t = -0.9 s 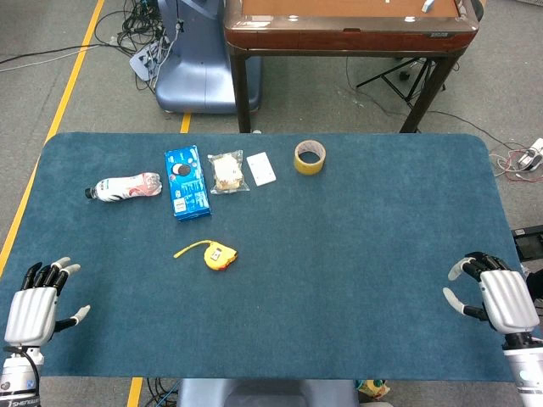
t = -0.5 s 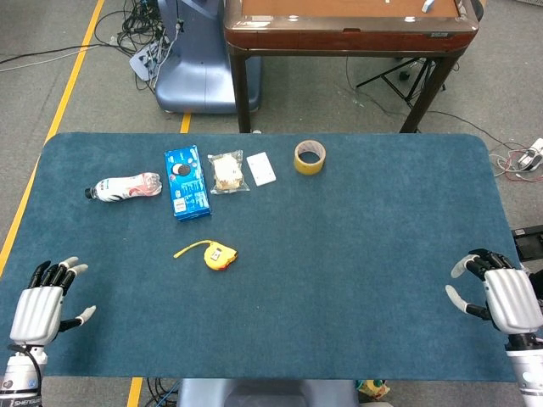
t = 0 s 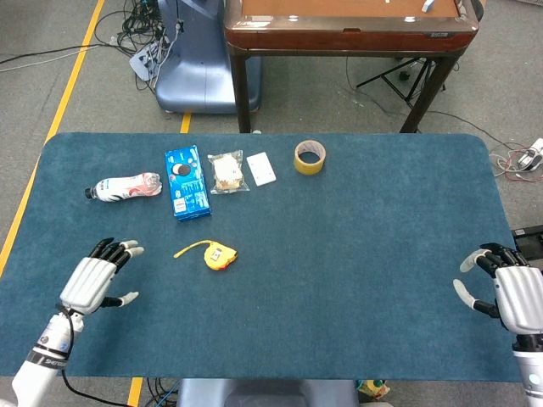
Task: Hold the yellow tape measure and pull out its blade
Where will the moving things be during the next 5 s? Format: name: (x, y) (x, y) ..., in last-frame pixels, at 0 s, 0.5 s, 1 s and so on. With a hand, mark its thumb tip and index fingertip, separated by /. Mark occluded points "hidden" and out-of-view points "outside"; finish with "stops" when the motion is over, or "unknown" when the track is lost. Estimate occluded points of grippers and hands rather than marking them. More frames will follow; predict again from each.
yellow tape measure: (219, 255) (219, 255) (219, 255) (220, 256) (218, 258) (216, 252) (219, 249) (230, 249) (239, 254) (245, 259) (246, 258)
left robot hand: (138, 293)/(143, 250) (187, 279)/(207, 238) (200, 274)/(222, 237) (205, 273)/(225, 241) (209, 272)/(223, 244) (209, 267)/(219, 239) (213, 266)/(221, 234) (224, 268)/(231, 232) (233, 273)/(240, 236) (239, 277)/(248, 241) (240, 276)/(248, 240)
right robot hand: (454, 281)/(462, 270) (461, 283)/(468, 273) (466, 285)/(475, 275) (472, 286)/(480, 276) (474, 286)/(483, 276) (443, 277)/(450, 266) (384, 268)/(389, 254) (321, 261)/(324, 243) (284, 258)/(286, 239) (265, 259)/(267, 240) (263, 262)/(265, 243)

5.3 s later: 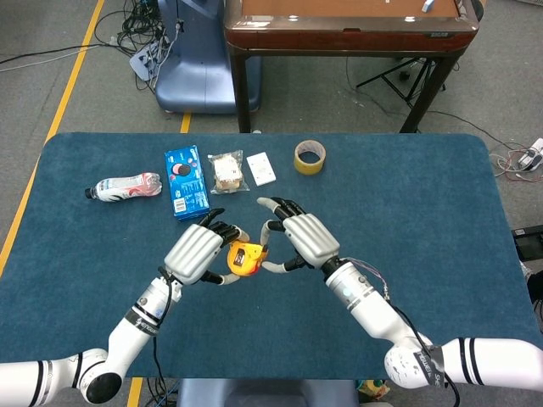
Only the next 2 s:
yellow tape measure: (246, 258) (243, 257) (243, 257) (238, 257) (227, 259)
left robot hand: (240, 276)/(249, 240) (237, 275)/(244, 238) (237, 275)/(245, 239) (232, 275)/(240, 240) (220, 276)/(227, 242)
right robot hand: (262, 264)/(263, 245) (266, 263)/(269, 248) (267, 257)/(273, 251) (274, 252)/(283, 251) (292, 249)/(301, 248)

